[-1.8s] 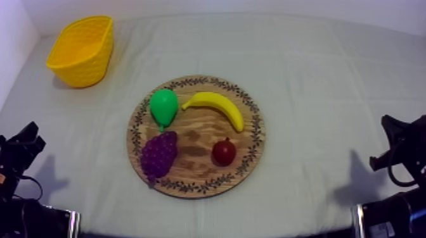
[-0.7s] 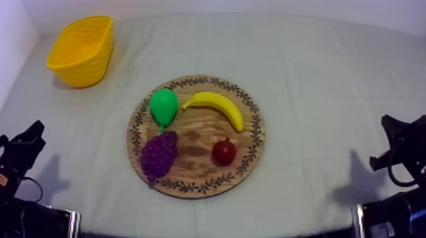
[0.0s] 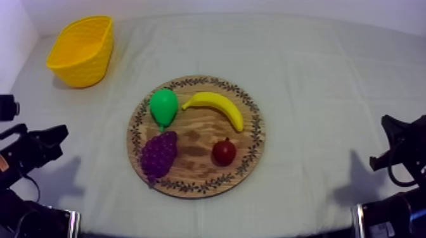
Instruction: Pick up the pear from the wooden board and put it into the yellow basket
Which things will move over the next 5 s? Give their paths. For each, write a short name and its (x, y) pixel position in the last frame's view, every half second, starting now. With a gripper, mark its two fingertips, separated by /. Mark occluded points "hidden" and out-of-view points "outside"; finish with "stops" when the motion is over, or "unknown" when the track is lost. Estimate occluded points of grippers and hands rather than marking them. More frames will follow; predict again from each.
green pear: (164, 108) (164, 108) (164, 108) (164, 108) (164, 108) (164, 108) (164, 108) (164, 108) (164, 108) (163, 109) (160, 96)
robot's left gripper: (67, 132)/(67, 132) (61, 123)/(61, 123) (79, 98)/(79, 98) (111, 78)/(111, 78) (139, 64)/(142, 64) (137, 71)/(164, 74) (130, 74)/(173, 77) (134, 87)/(176, 92) (143, 102)/(182, 107) (147, 109)/(176, 113) (150, 103)/(178, 108)

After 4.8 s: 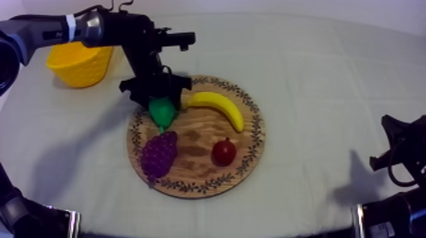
green pear: (162, 109) (157, 81) (151, 52) (136, 33) (103, 18) (64, 7) (63, 15) (73, 33) (79, 43) (94, 44) (95, 44)
robot's left gripper: (149, 109)/(176, 114) (150, 88)/(178, 93) (138, 55)/(168, 58) (123, 38)/(154, 40) (93, 25)/(121, 23) (53, 12)/(79, 7) (53, 22)/(77, 16) (64, 38)/(86, 33) (67, 50)/(91, 44) (63, 50)/(93, 43) (54, 43)/(85, 36)

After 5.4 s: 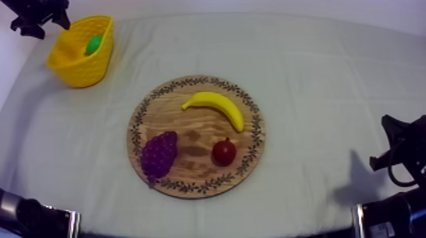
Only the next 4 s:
robot's left gripper: (42, 40)/(69, 34) (29, 47)/(50, 41) (22, 62)/(32, 59) (19, 78)/(21, 77) (18, 90)/(19, 90) (32, 116)/(33, 116) (36, 128)/(36, 128) stops

